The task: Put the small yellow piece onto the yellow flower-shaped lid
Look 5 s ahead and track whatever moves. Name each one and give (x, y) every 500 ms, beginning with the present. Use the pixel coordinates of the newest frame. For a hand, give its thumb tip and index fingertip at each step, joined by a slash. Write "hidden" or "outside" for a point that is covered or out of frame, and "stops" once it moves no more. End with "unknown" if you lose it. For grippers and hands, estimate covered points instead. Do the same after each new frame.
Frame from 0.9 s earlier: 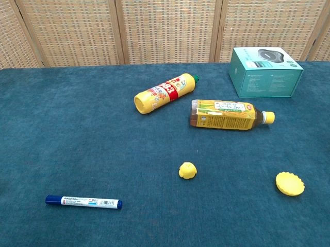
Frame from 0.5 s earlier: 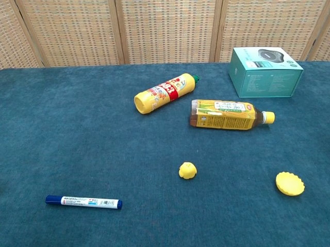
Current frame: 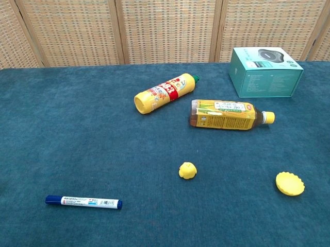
small yellow toy chick: (188, 170) (188, 170) (188, 170) (188, 170) (188, 170) (188, 170) (188, 170) (188, 170) (190, 169) (199, 161) (225, 149)
five-fingered robot hand: outside outside (287, 155)/(269, 122) (226, 178)/(212, 148) (209, 176)/(197, 151) (197, 177)/(187, 154) (194, 180)/(184, 157) (192, 183)/(183, 162) (192, 181)/(185, 161) (201, 171)/(195, 152) (226, 157)/(221, 140)

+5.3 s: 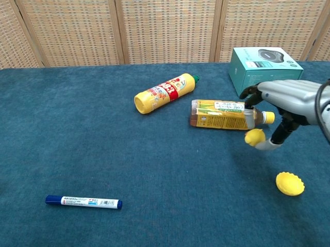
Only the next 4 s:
small yellow toy chick: (255, 137) (279, 158) (281, 176) (284, 177) (289, 179) (291, 181) stops
five-fingered robot hand: (256, 146)/(251, 128) (281, 168)/(274, 149) (284, 186)/(276, 166) (287, 187)/(280, 168) (293, 187)/(283, 166) (296, 183)/(281, 158) (310, 163)/(290, 130) (326, 104)/(321, 89) outside

